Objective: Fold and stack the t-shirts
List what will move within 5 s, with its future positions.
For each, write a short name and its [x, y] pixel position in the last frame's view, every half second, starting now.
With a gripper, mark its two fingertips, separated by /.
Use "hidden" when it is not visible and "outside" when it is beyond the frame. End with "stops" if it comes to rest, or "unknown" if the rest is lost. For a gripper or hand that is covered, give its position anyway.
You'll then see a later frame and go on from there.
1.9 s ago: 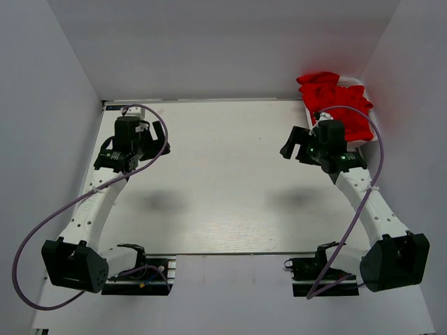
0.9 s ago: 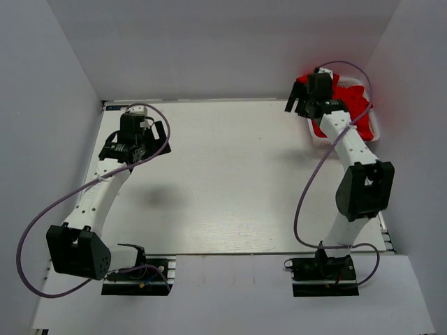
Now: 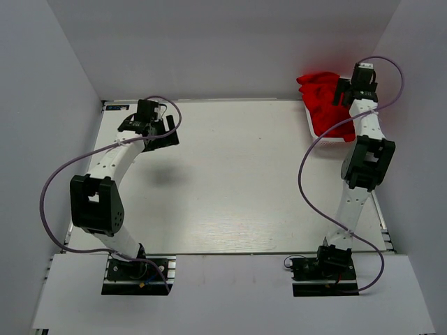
red t-shirt: [342, 110] [342, 110] [342, 110] [342, 110] [342, 110] [342, 110] [345, 103] [331, 67] [269, 66] [222, 152] [216, 170]
robot's left gripper: [155, 148]/[176, 143] [158, 147]/[179, 142] [160, 147]/[180, 142] [160, 147]/[181, 143] [162, 150]/[183, 145] [163, 148]/[183, 143] [162, 146]/[182, 141] [156, 141]/[177, 136] [146, 141]/[169, 135] [133, 155]/[157, 147] [136, 167]/[159, 160]
robot's right gripper: [341, 102]/[362, 105] [354, 106]/[354, 106] [353, 107]/[353, 107] [341, 109]/[360, 110] [341, 109]/[361, 110] [355, 108]/[355, 108] [370, 76]/[370, 76] outside outside [227, 94]/[227, 94] [223, 154]/[238, 146]

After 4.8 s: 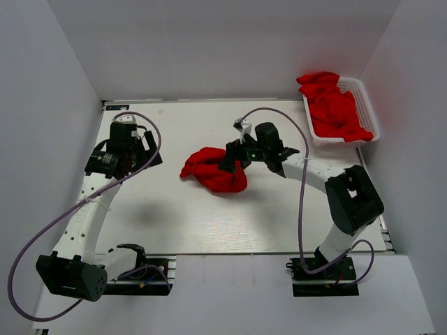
red t-shirt: [216, 170] [216, 170] [216, 170] [216, 170] [217, 169] [218, 168] [216, 168] [213, 161] [211, 135] [211, 103] [222, 105]
robot's left gripper: [134, 166]/[158, 158] [137, 167]/[161, 160] [153, 176]/[174, 170] [167, 181]/[186, 176] [174, 173]/[190, 170] [181, 169]/[194, 169] [187, 168]/[187, 168] [177, 151]/[177, 151] [146, 102]/[146, 102] [115, 67]/[115, 67] [83, 48]/[83, 48]
robot's right gripper: [218, 166]/[230, 157] [234, 144]/[252, 138] [237, 156]/[256, 151] [224, 153]/[242, 147] [224, 160]/[241, 153] [223, 160]/[241, 153] [231, 157]/[231, 157] [234, 148]/[234, 148] [271, 107]/[271, 107] [320, 67]/[320, 67] [384, 46]/[384, 46]

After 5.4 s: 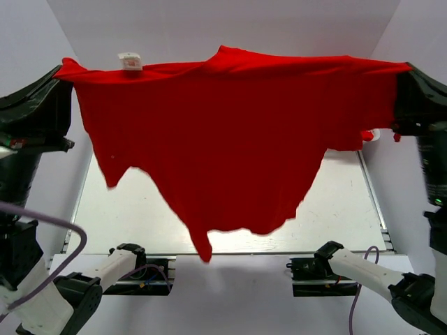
red t-shirt: [230, 133] [221, 173] [219, 190] [219, 190] [219, 190] [221, 186] [227, 179] [229, 173] [230, 172] [230, 172] [216, 168]
robot's left gripper: [66, 60]/[66, 60] [159, 89]/[159, 89] [156, 117]/[175, 115] [157, 121]/[177, 120] [162, 141]/[181, 140] [160, 150]/[179, 147] [152, 187]/[171, 178] [175, 192]/[196, 187] [183, 129]/[204, 127] [182, 136]/[201, 136] [155, 145]/[173, 139]
robot's right gripper: [402, 58]/[402, 58] [299, 94]/[299, 94] [264, 110]/[283, 103] [259, 129]/[281, 126] [257, 188]/[277, 190] [256, 181]/[276, 184] [254, 144]/[273, 145] [246, 124]/[263, 123] [264, 130]/[285, 132] [275, 165]/[295, 169] [266, 150]/[285, 153]

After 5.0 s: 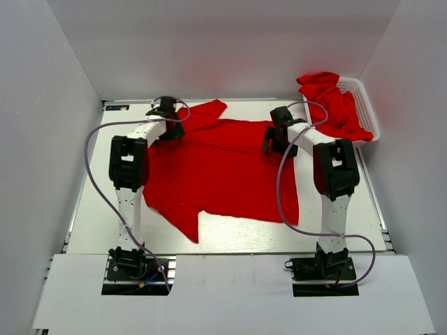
red t-shirt: [217, 169] [212, 155] stops
robot's left gripper: [158, 145]/[176, 139] [152, 136]/[170, 130] [148, 129]/[168, 125] [171, 160]/[193, 160] [196, 210]/[218, 214] [189, 223]/[212, 225] [186, 221]/[209, 221] [196, 220]/[204, 220] [199, 220]/[199, 220] stops
robot's right gripper: [268, 154]/[287, 157] [260, 135]/[278, 136] [261, 125]/[280, 125] [277, 156]/[299, 160] [288, 179]/[310, 186] [289, 181]/[310, 188] [289, 181]/[311, 188] [288, 184]/[310, 190] [290, 183]/[311, 189] [286, 190]/[307, 197] [283, 191]/[302, 198]

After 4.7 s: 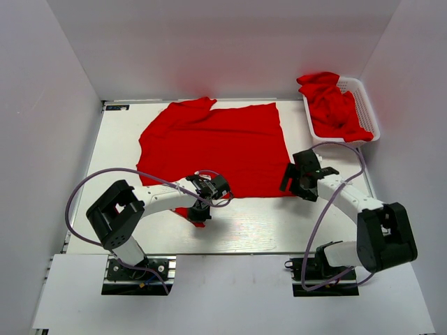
red t-shirt: [212, 155] [212, 155] [212, 155] [212, 155] [211, 153] [211, 149] [212, 144] [212, 140] stops
robot's left gripper: [197, 221]/[197, 221] [197, 221]/[197, 221] [196, 222]/[196, 222] [196, 220]/[196, 220] [194, 200]/[194, 200] [184, 174]/[184, 174] [184, 152]/[184, 152] [182, 144]/[182, 144] [181, 141]/[181, 141] [183, 139]/[183, 139] [170, 124]/[187, 135]
robot's right gripper: [283, 190]/[303, 197] [284, 190]/[303, 198] [288, 188]/[303, 194] [294, 192]/[294, 192] [295, 187]/[295, 187] [293, 173]/[293, 173] [290, 161]/[290, 161] [291, 148]/[291, 148] [289, 138]/[289, 138] [288, 140]/[288, 140] [274, 129]/[293, 131]

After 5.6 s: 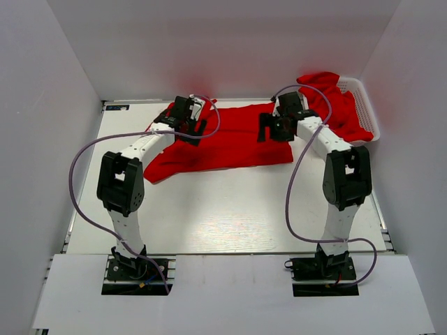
robot's left gripper: [175, 132]/[194, 141] [181, 146]/[200, 154] [177, 151]/[196, 159] [180, 153]/[190, 157] [185, 153]/[185, 153] [182, 150]/[200, 158] [182, 149]/[200, 157] [181, 154]/[198, 162] [180, 152]/[195, 160] [185, 155]/[187, 156] [182, 149]/[182, 149]
robot's right gripper: [259, 141]/[277, 141] [258, 150]/[276, 151] [263, 149]/[281, 151] [264, 149]/[282, 151] [265, 148]/[284, 151] stops

